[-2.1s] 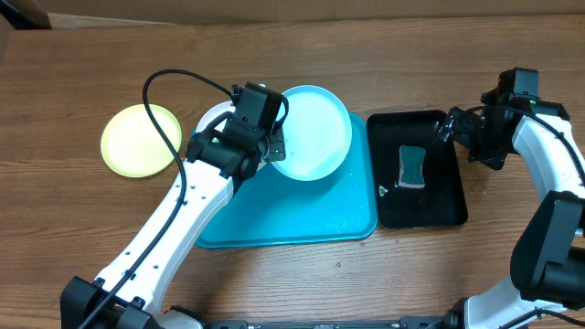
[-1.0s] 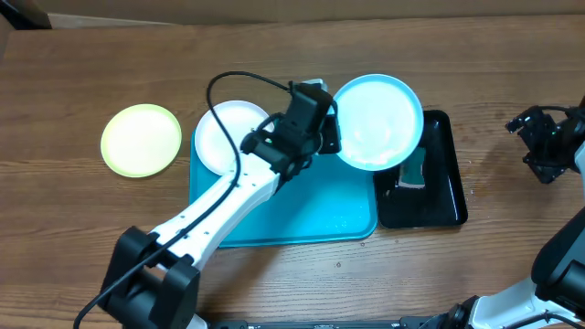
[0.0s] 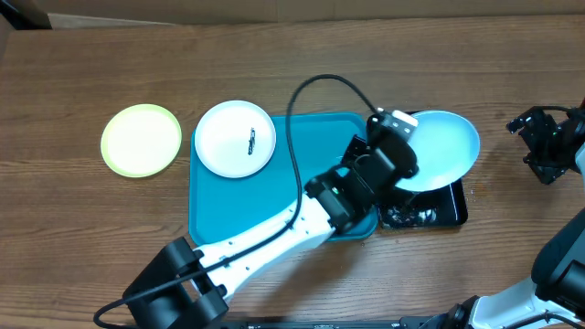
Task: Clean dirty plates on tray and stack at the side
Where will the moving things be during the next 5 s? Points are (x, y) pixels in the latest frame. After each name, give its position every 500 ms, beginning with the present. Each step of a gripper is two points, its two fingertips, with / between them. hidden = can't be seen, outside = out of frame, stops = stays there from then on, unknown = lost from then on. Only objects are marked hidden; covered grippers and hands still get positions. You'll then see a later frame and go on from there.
light blue plate: (433, 151) (445, 157) (455, 162) (453, 157) (447, 158) (361, 147) (223, 124) (131, 118) (120, 129) (123, 127) (132, 138)
robot's left gripper: (383, 137)/(384, 137) (408, 138)/(408, 138) (417, 140)/(417, 141) (414, 137)/(414, 137) (408, 140)/(408, 141) (362, 124)/(362, 124) (203, 112)/(203, 112) (103, 163)/(103, 163) (102, 163)/(102, 163) (100, 161)/(100, 161) (104, 166)/(106, 162)

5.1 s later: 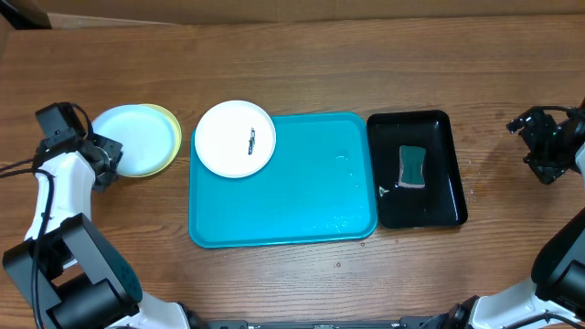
robot's left gripper: (104, 169)/(110, 156) (131, 153)/(150, 136) (170, 140)/(183, 134) (175, 143)/(192, 136) (189, 148)/(198, 145) (189, 149)/(199, 146) (192, 145)/(195, 145) (195, 139)/(195, 139) (197, 144)/(208, 141) (201, 137)/(203, 136) (199, 137)/(205, 136)

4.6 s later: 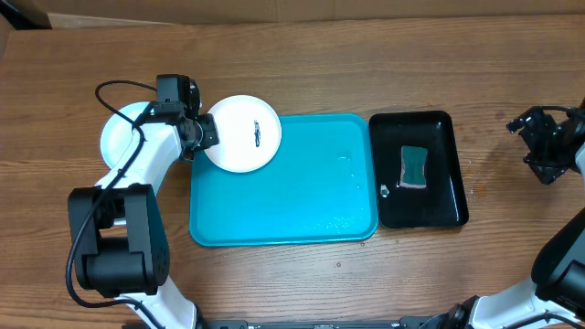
white plate with dark smear: (241, 133) (241, 133) (241, 133) (241, 133) (249, 141) (264, 159) (271, 169) stops
robot's left gripper: (202, 137)/(204, 137) (199, 138)/(205, 136) (197, 138)/(203, 136) (198, 140)/(205, 139) (204, 144)/(205, 144) (225, 173)/(225, 173) (232, 179)/(238, 177) (228, 178)/(236, 176) (223, 173)/(238, 170) (222, 177)/(243, 172) (215, 178)/(253, 169)
robot's right gripper: (508, 128)/(532, 164) (508, 128)/(532, 164) (508, 128)/(532, 164) (508, 128)/(532, 164) (508, 128)/(532, 164) (508, 128)/(532, 163) (508, 128)/(532, 164) (508, 128)/(532, 164) (508, 127)/(531, 163) (474, 128)/(485, 160) (424, 126)/(462, 144)

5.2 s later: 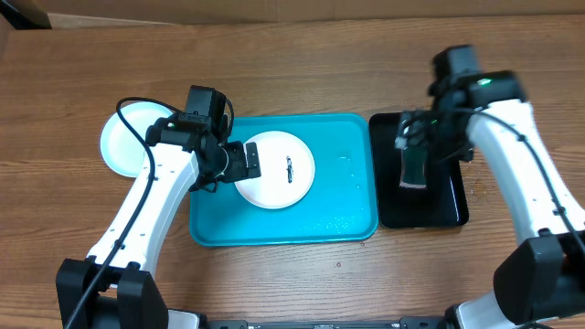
robot's right gripper: (402, 145)/(445, 153) (402, 156)/(438, 160) (401, 155)/(434, 160) (404, 163)/(428, 167) (413, 180)/(424, 181) (405, 184)/(422, 185) (396, 166)/(432, 167) (402, 168)/(427, 170) stops

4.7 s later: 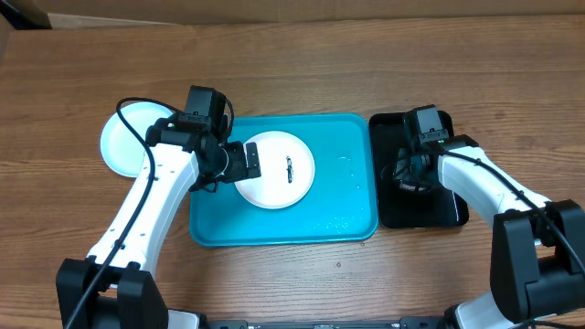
green sponge: (413, 170) (413, 170) (412, 166) (409, 158) (409, 161) (409, 165) stops
robot's left gripper: (213, 179)/(255, 169) (213, 179)/(255, 169) (213, 179)/(255, 169) (213, 179)/(255, 169) (213, 179)/(255, 169) (213, 179)/(255, 169) (213, 179)/(255, 169) (225, 171)/(245, 166) (218, 167)/(236, 163) (226, 167)/(238, 165) (228, 169)/(236, 168)
robot's right gripper: (405, 170)/(428, 173) (406, 168)/(426, 171) (415, 168)/(415, 168) (410, 155)/(411, 155) (408, 159)/(408, 159) (408, 163)/(408, 163) (409, 168)/(410, 168) stops

